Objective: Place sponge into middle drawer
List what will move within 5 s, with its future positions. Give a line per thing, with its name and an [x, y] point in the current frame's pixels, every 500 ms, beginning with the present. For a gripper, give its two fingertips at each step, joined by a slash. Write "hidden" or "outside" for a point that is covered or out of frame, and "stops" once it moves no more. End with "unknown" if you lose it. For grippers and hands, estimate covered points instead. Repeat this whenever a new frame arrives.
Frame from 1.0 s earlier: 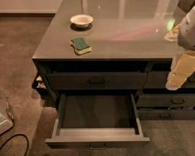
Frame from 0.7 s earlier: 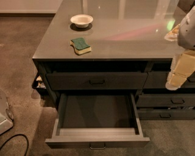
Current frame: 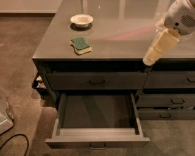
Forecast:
robot gripper: [147, 63]/[157, 25] [121, 47]/[141, 19] [105, 43]/[128, 20] [96, 46]/[119, 26] [83, 48]/[107, 33] [74, 49]/[99, 36] [70, 50]/[96, 39] [68, 51]/[93, 43] [70, 52]/[88, 45] [72, 51]/[84, 45] [74, 51]/[84, 45]

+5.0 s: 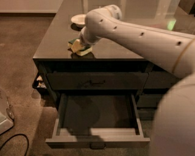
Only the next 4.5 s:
green and yellow sponge: [80, 47] [88, 48] [101, 58] [100, 86] [97, 108] [92, 119] [88, 123] [87, 121] [86, 120] [87, 126]
robot gripper: [74, 51]/[84, 45] [83, 53]/[91, 46] [96, 63]/[101, 55] [99, 90]/[103, 83] [95, 113]/[98, 106] [90, 122]/[94, 115] [84, 126]/[89, 120] [83, 124]/[89, 119] [81, 122]/[88, 117] [77, 122]/[93, 117]

